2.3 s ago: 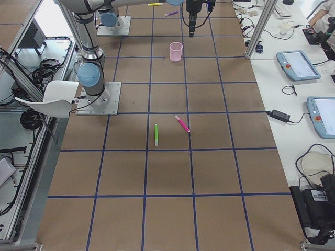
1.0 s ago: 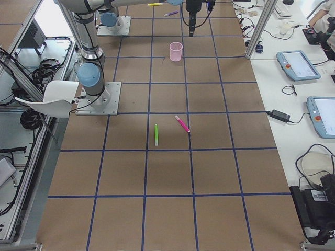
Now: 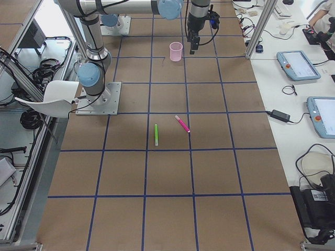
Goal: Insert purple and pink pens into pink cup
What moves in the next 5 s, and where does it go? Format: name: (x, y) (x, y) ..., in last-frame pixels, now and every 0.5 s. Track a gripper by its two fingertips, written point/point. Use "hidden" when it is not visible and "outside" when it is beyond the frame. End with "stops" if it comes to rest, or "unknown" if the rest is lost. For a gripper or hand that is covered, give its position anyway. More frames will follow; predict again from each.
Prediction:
pink pen: (182, 124) (182, 124) (182, 124) (182, 124) (182, 124) (182, 124) (182, 124) (182, 124) (190, 113) (194, 80) (190, 59)
purple pen: hidden hidden hidden (171, 14) (171, 14) (171, 14) (171, 14) (171, 14) (172, 13) (177, 7) hidden
robot's left gripper: outside outside outside outside/(180, 1) (174, 3)/(179, 9) (174, 7)/(178, 12) (174, 9)/(178, 14) (174, 11)/(177, 14) (176, 12)/(177, 13) (181, 6)/(182, 7) outside
robot's right gripper: (189, 42)/(192, 54) (187, 67)/(196, 80) (181, 85)/(197, 93) (183, 111)/(200, 111) (182, 125)/(197, 120) (181, 130)/(194, 124) (180, 130)/(191, 124) (183, 128)/(188, 126) (190, 117)/(193, 116) (194, 84)/(196, 83) (189, 56)/(192, 56)

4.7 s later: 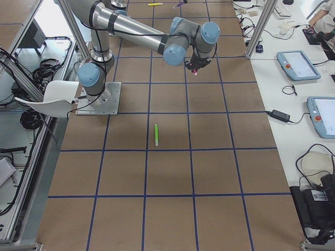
pink pen: (195, 69) (188, 54) (182, 39) (177, 42) (176, 48) (177, 50) stops
purple pen: (180, 5) hidden hidden (192, 4) (192, 6) hidden hidden hidden (182, 37) (180, 43) (179, 47)
robot's left gripper: (184, 4)/(185, 5) outside outside (198, 0)/(199, 1) (197, 3)/(198, 4) (197, 4)/(198, 5) (196, 11)/(198, 12) (191, 22)/(192, 23) (188, 29)/(189, 31) (184, 36)/(186, 37) (181, 34)/(187, 39)
robot's right gripper: (193, 74)/(196, 73) (188, 50)/(190, 50) (181, 41)/(183, 41) (176, 43)/(178, 43) (175, 45)/(178, 45) (175, 44)/(187, 44) (180, 40)/(194, 42) (180, 34)/(194, 39) (180, 31)/(189, 41) (181, 30)/(184, 41) (180, 31)/(180, 42)

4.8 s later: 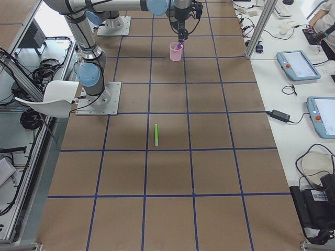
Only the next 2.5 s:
robot's left gripper: (182, 35)/(187, 39) (180, 32)/(187, 38) (184, 21)/(190, 28) outside/(185, 6) outside outside

